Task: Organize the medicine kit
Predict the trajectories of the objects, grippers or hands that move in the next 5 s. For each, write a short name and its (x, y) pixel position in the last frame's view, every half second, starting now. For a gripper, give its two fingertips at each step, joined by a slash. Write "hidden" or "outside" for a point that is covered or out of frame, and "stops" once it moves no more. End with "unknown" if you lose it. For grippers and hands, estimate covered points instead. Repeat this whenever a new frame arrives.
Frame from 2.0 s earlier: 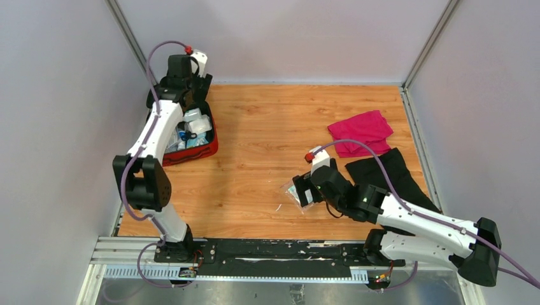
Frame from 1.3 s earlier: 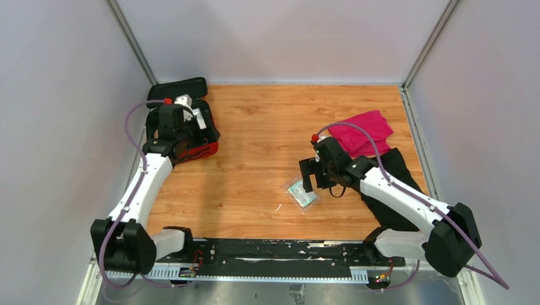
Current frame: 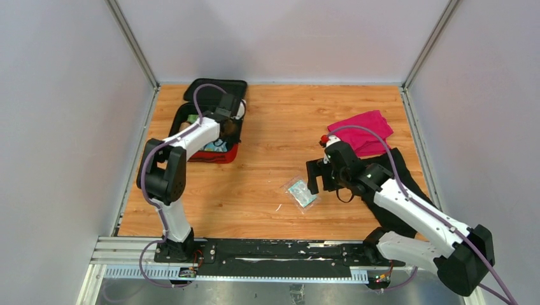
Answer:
red first aid kit case: (208, 122) (265, 144) (263, 146) (258, 147) stops
robot's left gripper: (235, 141)/(237, 142) (264, 181)/(266, 183) (234, 178)/(248, 187) (203, 173)/(225, 178) (199, 161)/(220, 159) (199, 167)/(217, 163) (205, 173)/(221, 169) (210, 172)/(226, 168) (212, 170)/(227, 166) (228, 159)/(240, 156) (245, 147)/(255, 147)
robot's right gripper: (309, 185)/(332, 179) (319, 179)/(344, 178) (317, 177)/(341, 177) (313, 177)/(337, 177) (312, 179)/(336, 179) (315, 180)/(337, 182) (306, 187)/(319, 187) (306, 194)/(316, 191) (311, 191)/(311, 191) (310, 188)/(310, 188) (309, 163)/(309, 163)

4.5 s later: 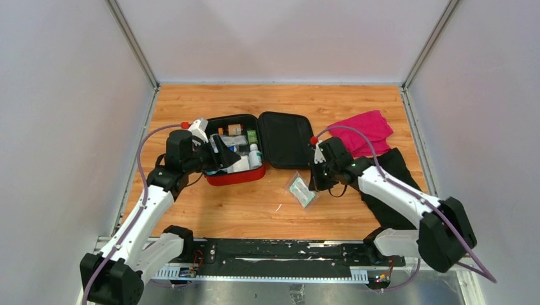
clear plastic medicine packet: (301, 191) (311, 192) (311, 193) (311, 193) (312, 192) (313, 190) (300, 173) (286, 155) (278, 158) (274, 160) (261, 165)
robot's left gripper: (227, 159)/(240, 157) (245, 147)/(255, 147) (243, 153)/(254, 152) (239, 157)/(252, 156) (239, 158)/(252, 157) (240, 159)/(252, 158) (249, 158)/(260, 156) (266, 156)/(277, 154) (275, 156)/(277, 155) (274, 157)/(274, 157) (258, 163)/(258, 163)
robot's right gripper: (310, 188)/(310, 188) (309, 163)/(309, 163) (306, 181)/(323, 175) (308, 191)/(320, 186) (310, 190)/(321, 186) (314, 187)/(314, 187) (305, 170)/(305, 170) (289, 154)/(289, 154) (282, 156)/(282, 156) (291, 149)/(304, 149) (318, 149)/(330, 152)

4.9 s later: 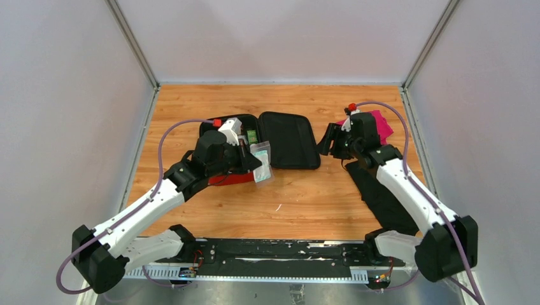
red first aid kit case: (259, 147) (259, 147) (258, 147) (255, 149) (252, 151) (249, 154) stops
clear plastic medicine packet: (262, 163) (256, 169) (251, 172) (243, 175) (243, 175) (244, 174) (244, 174) (230, 164) (224, 166) stops
robot's left gripper: (260, 162)/(261, 162) (253, 169)/(253, 169) (251, 171)/(251, 171) (242, 174)/(242, 174) (234, 172)/(234, 172) (239, 172)/(239, 172) (243, 172)/(243, 172) (224, 155)/(224, 155) (221, 159)/(221, 159) (220, 163)/(221, 163) (221, 165)/(221, 165)
robot's right gripper: (316, 148)/(329, 150) (317, 149)/(324, 153) (311, 147)/(312, 147) (298, 159)/(299, 159) (294, 175)/(295, 175) (309, 173)/(314, 174) (303, 190)/(313, 198) (293, 190)/(301, 202) (289, 184)/(294, 199) (290, 176)/(293, 193) (298, 171)/(298, 183)

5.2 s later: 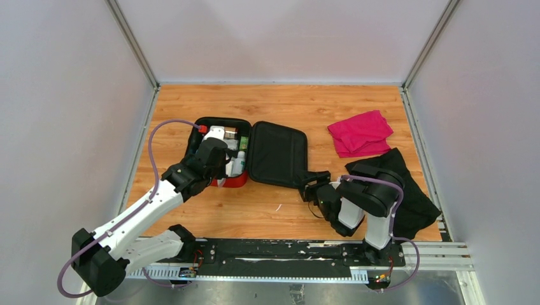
red first aid kit case: (247, 154) (248, 153) (249, 151) (249, 150) (247, 148) (242, 145) (239, 145) stops
clear plastic medicine packet: (222, 168) (222, 168) (222, 168) (224, 167) (229, 162) (247, 137) (263, 127) (272, 120) (273, 120) (274, 124) (268, 132)
robot's left gripper: (221, 165)/(221, 165) (220, 166)/(220, 166) (220, 166)/(221, 166) (223, 165)/(223, 165) (226, 161)/(226, 161) (250, 132)/(250, 132) (262, 120)/(263, 120) (272, 113)/(272, 113) (273, 117)/(274, 117) (277, 121)/(278, 121) (275, 122)/(284, 122)
robot's right gripper: (296, 169)/(296, 179) (295, 166)/(298, 172) (296, 158)/(300, 163) (305, 159)/(308, 161) (304, 157)/(306, 157) (294, 141)/(297, 142) (285, 143)/(289, 144) (282, 144)/(287, 145) stops

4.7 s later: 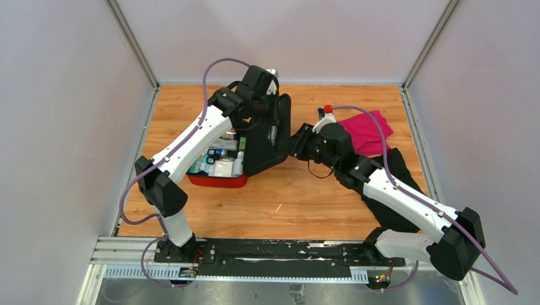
red first aid kit case: (237, 145) (237, 145) (238, 145) (249, 144) (267, 143) (280, 140) (283, 137) (280, 138) (279, 140) (278, 143) (276, 144)
clear plastic medicine packet: (273, 129) (266, 133) (262, 135) (273, 134) (291, 130) (305, 125) (311, 120) hidden hidden hidden hidden
robot's left gripper: (276, 123)/(281, 123) (274, 122)/(284, 122) (270, 121)/(280, 121) (210, 131)/(224, 128) (200, 146)/(215, 143) (204, 153)/(218, 150) (205, 158)/(219, 155) (205, 160)/(220, 157) (219, 156)/(235, 152) (236, 138)/(249, 133) (250, 143)/(263, 139)
robot's right gripper: (279, 144)/(284, 145) (279, 144)/(284, 145) (279, 144)/(284, 145) (284, 144)/(286, 144) (307, 143)/(308, 143) (335, 127)/(337, 127) (305, 118)/(314, 118) (280, 121)/(290, 122) (305, 135)/(318, 138) (320, 143)/(334, 148) (309, 129)/(321, 133)

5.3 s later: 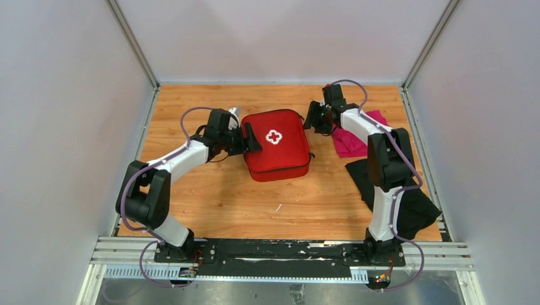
red first aid kit case: (276, 145) (263, 147) (262, 147) (262, 147) (261, 147) (261, 147) (260, 147) (260, 147) (260, 147) (262, 147) (267, 147)
robot's left gripper: (247, 151)/(262, 148) (235, 144)/(252, 141) (229, 134)/(246, 132) stops
robot's right gripper: (302, 128)/(314, 132) (294, 161)/(305, 163) (306, 159)/(321, 158) (301, 168)/(315, 160) (287, 171)/(294, 165) (285, 170)/(288, 167) (285, 171)/(287, 167) (285, 172)/(287, 169) (286, 174)/(287, 173) (290, 172)/(290, 172) (303, 168)/(303, 168)

